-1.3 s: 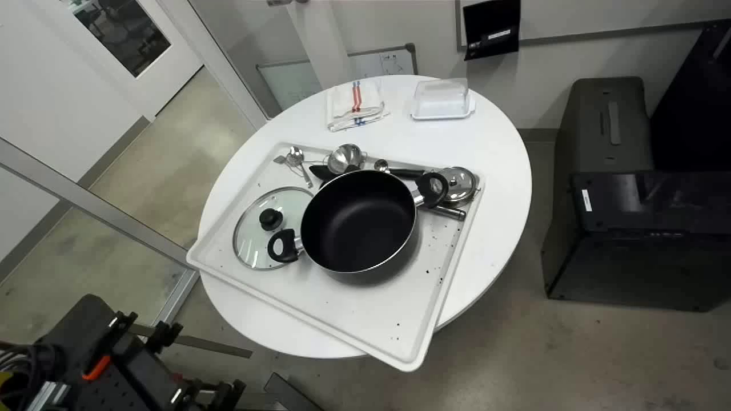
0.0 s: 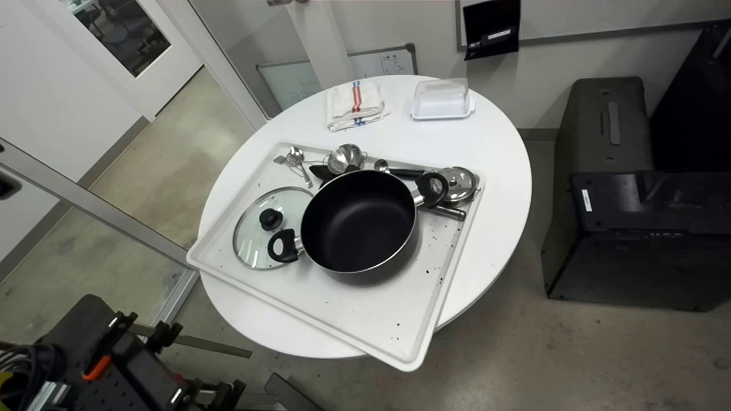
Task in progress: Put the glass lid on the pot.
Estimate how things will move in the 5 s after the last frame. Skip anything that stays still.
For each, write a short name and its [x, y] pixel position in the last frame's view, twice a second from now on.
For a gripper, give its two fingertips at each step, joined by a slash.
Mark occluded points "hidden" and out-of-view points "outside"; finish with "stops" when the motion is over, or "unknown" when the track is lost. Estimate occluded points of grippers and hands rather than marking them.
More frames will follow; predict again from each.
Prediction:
glass lid with black knob: [276, 228] [276, 228] [276, 228] [276, 228] [276, 228] [276, 228] [276, 228] [276, 228] [276, 227] [274, 227] [261, 226]
gripper: [12, 190]/outside [94, 189]/[76, 166] [168, 188]/[148, 175] [215, 193]/[193, 187] [245, 203]/[222, 198] [263, 213]/[240, 209] [275, 212]/[252, 209] [280, 217]/[256, 213] [279, 221]/[260, 218] [277, 217]/[264, 215] [265, 220]/[252, 219]

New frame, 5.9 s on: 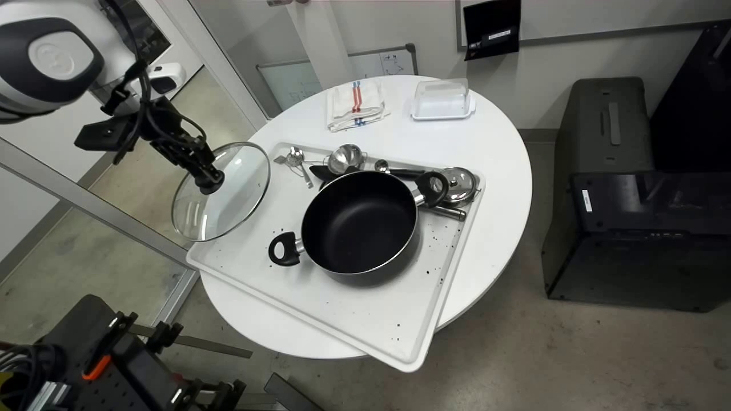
glass lid with black knob: [220, 192] [232, 183] [265, 187] [297, 189] [330, 192] [343, 198] [347, 205] [352, 211] [355, 217] stops
gripper: [220, 180]/[205, 178] [228, 170]/[214, 167] [262, 174]/[249, 168] [294, 178]/[282, 167] [329, 183]/[319, 171] [343, 191]/[333, 178] [352, 205]/[343, 192] [353, 210]/[344, 196] [355, 212]/[347, 197] stops

